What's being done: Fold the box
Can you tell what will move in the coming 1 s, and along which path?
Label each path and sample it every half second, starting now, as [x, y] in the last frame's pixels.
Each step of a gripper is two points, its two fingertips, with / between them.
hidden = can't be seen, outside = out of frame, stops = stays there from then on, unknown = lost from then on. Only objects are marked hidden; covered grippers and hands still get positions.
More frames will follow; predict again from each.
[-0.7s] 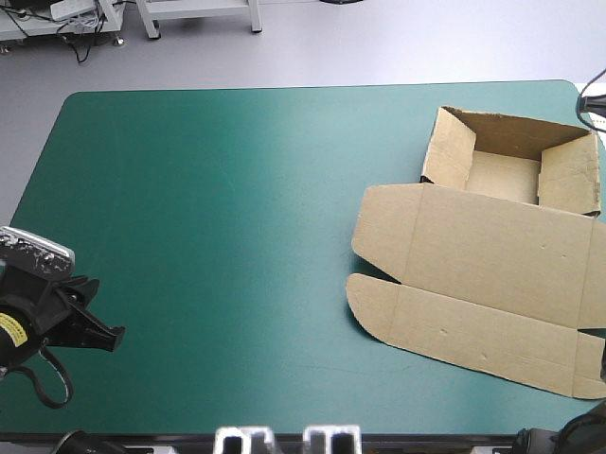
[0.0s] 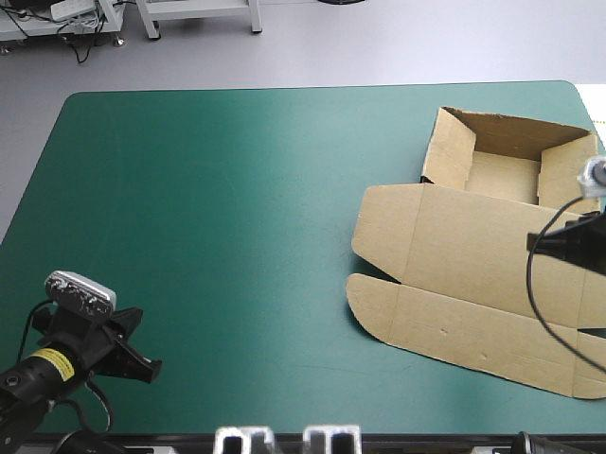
left gripper: [160, 363]/[141, 311] [161, 398]/[148, 338] [165, 406]/[152, 344]
right gripper: [529, 239]/[604, 227] [498, 336]/[568, 328] [490, 371]/[559, 367]

